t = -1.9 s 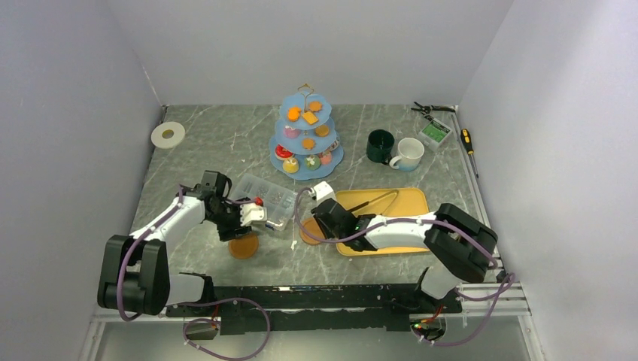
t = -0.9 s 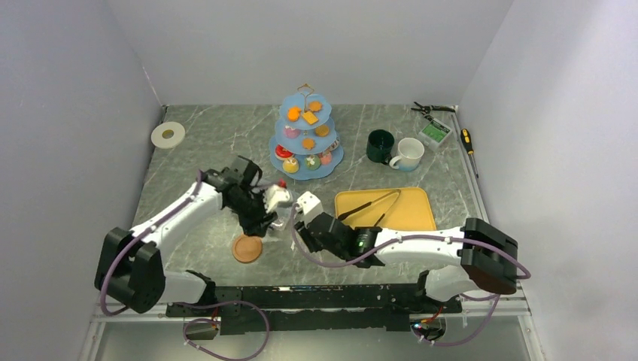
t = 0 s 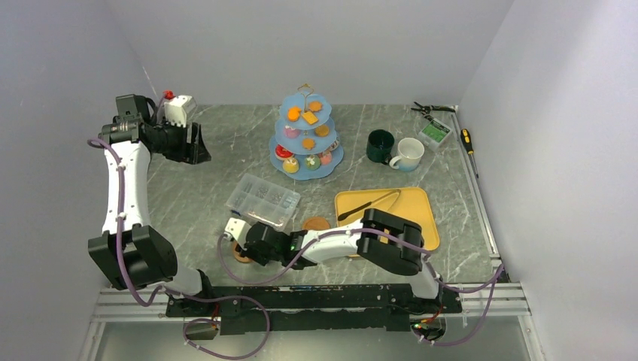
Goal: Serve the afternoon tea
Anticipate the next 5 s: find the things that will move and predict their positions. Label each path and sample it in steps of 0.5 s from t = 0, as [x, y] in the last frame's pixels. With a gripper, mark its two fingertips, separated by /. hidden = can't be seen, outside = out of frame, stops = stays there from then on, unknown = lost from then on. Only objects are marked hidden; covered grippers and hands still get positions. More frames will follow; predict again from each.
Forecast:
round wooden coaster: [245, 249] [267, 249] [288, 246] stops
dark green mug: [380, 147] [380, 147] [380, 147] [380, 147] [380, 147] [380, 146] [366, 155] [341, 172] [324, 184] [316, 191] [316, 192]
robot's left gripper: [194, 153]/[211, 157] [195, 147]/[213, 151] [204, 146]/[221, 151] [218, 146]/[234, 153] [228, 148]/[245, 157] [228, 149]/[244, 158] [227, 147]/[243, 155] [227, 147]/[243, 156] [227, 147]/[243, 156] [227, 151]/[243, 159] [257, 164]/[270, 174]
robot's right gripper: [249, 254]/[250, 250] [276, 251]/[278, 248] [285, 241]/[293, 231] [333, 156]/[350, 152] [368, 131]/[382, 131] [368, 137]/[374, 136] [368, 146]/[369, 146] [329, 164]/[330, 164] [316, 180]/[317, 180] [303, 191]/[304, 191] [291, 188]/[312, 174]

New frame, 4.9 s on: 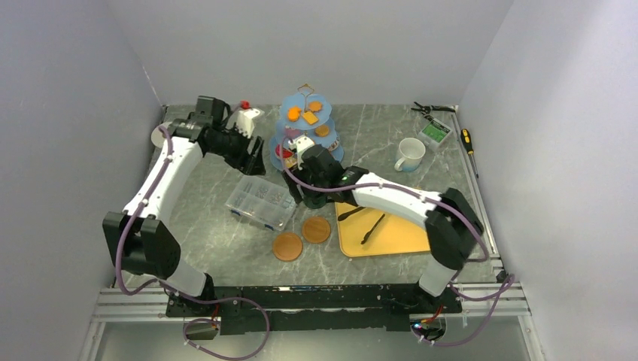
dark green mug: [316, 192] [317, 192] [317, 192] [317, 193] [313, 197] [311, 194] [304, 187] [296, 182] [298, 183] [300, 191] [294, 223]
robot's left gripper: [252, 163]/[265, 172] [289, 178]/[301, 187] [306, 178]/[316, 186] [301, 188]/[308, 194] [304, 189]/[305, 189] [302, 188]/[302, 188] [297, 175]/[297, 175] [290, 175]/[290, 175] [284, 169]/[288, 172] [268, 152]/[290, 166] [222, 142]/[247, 148]
robot's right gripper: [291, 192]/[311, 179] [345, 182]/[370, 174] [349, 190]/[373, 183] [346, 190]/[367, 184] [343, 197]/[364, 190] [331, 208]/[352, 195] [317, 201]/[336, 185] [306, 199]/[315, 190] [306, 194]/[310, 190] [313, 204]/[317, 200] [304, 244]/[307, 239]

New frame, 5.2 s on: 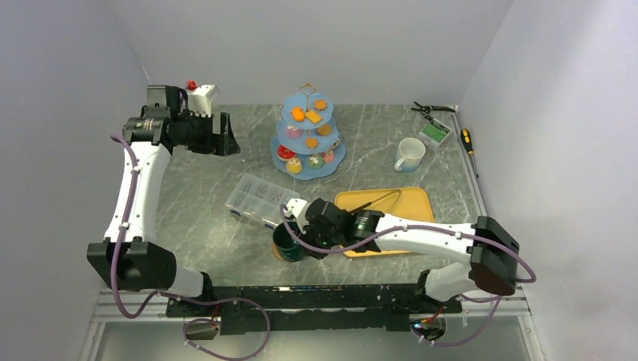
round wooden coaster: [286, 247] [286, 247] [285, 248] [280, 250] [272, 250] stops
dark green mug: [289, 242] [286, 241] [280, 241] [274, 241] stops
white and light blue mug: [410, 155] [410, 155] [410, 155] [410, 155] [410, 155] [410, 155] [410, 155] [409, 155] [407, 156] [402, 156] [371, 168]
robot's right gripper: [304, 251]/[307, 247] [301, 253]/[304, 248] [297, 253]/[300, 248] [288, 254]/[290, 249] [278, 257]/[288, 239] [298, 211]/[320, 196] [393, 150]/[415, 152] [401, 144]/[406, 144] [391, 145]/[402, 146] [395, 149]/[396, 149] [355, 168]/[357, 168]

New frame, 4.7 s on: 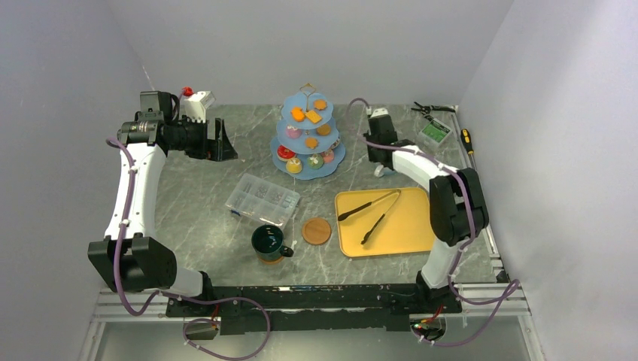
white and light blue mug: [386, 160] [356, 175] [336, 190] [332, 190] [332, 190] [332, 191] [328, 194] [323, 189] [315, 183] [307, 184] [310, 195]
robot's left gripper: [215, 152]/[237, 155] [215, 151]/[236, 155] [215, 151]/[236, 155] [252, 162]/[270, 170] [290, 171]/[306, 184] [312, 175]/[326, 187] [322, 184]/[322, 185] [315, 184]/[315, 184] [308, 173]/[308, 173] [301, 171]/[302, 171] [287, 164]/[310, 175]
robot's right gripper: [375, 154]/[377, 154] [346, 173]/[347, 172] [327, 191]/[329, 190] [318, 204]/[334, 189] [352, 180]/[373, 175] [363, 180]/[384, 178] [361, 184]/[382, 181] [342, 193]/[366, 185] [311, 206]/[331, 197] [316, 196]/[321, 194] [319, 202]/[324, 200]

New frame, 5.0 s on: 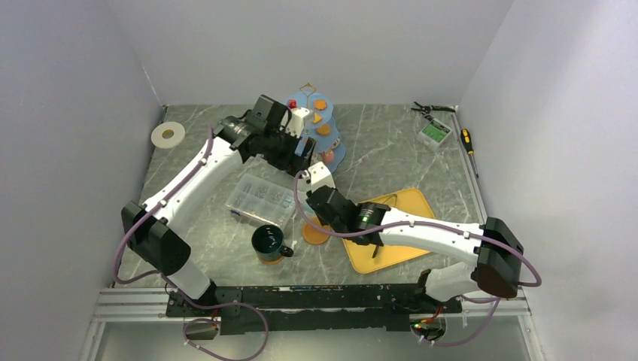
white and light blue mug: [310, 196] [315, 218] [312, 222] [312, 222] [314, 223] stops
robot's left gripper: [286, 163]/[308, 174] [241, 151]/[265, 156] [215, 148]/[240, 149] [211, 147]/[236, 148] [210, 144]/[234, 146] [209, 143]/[234, 145] [200, 146]/[225, 147] [200, 176]/[222, 176] [203, 184]/[226, 186] [202, 182]/[225, 182] [204, 178]/[227, 178]
robot's right gripper: [319, 204]/[324, 201] [326, 228]/[330, 225] [323, 234]/[327, 231] [320, 234]/[324, 231] [319, 238]/[324, 235] [319, 248]/[336, 237] [332, 209]/[361, 201] [395, 174]/[422, 185] [431, 179]/[454, 197] [424, 178]/[450, 191] [411, 176]/[438, 184]

